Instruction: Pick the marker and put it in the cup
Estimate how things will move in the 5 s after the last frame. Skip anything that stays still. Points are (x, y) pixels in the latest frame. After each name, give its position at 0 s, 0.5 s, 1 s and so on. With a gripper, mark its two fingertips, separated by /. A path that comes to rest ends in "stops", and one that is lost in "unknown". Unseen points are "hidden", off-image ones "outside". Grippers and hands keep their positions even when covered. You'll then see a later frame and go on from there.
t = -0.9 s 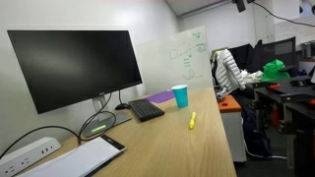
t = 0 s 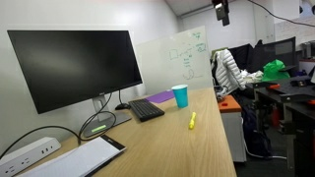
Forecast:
yellow marker: (192, 120) (192, 120) (192, 120) (192, 120) (192, 120) (192, 120) (192, 120) (190, 119) (185, 114) (179, 101) (174, 88)
gripper: (226, 25)/(221, 19) (199, 64)/(182, 65) (193, 92)/(174, 95) (192, 103)/(172, 104) (193, 106)/(174, 107) (195, 108)/(176, 109) (200, 114)/(182, 115) (196, 119)/(187, 119) (186, 113)/(182, 113) (171, 89)/(167, 88) (171, 83)/(167, 82)

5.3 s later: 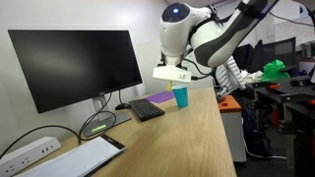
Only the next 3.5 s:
gripper: (173, 78)/(169, 78) (175, 68)/(171, 68) (175, 63)/(172, 63) (175, 71)/(172, 71) (176, 74)/(173, 74) (177, 80)/(174, 80) (179, 81)/(169, 81) (179, 75)/(166, 76)

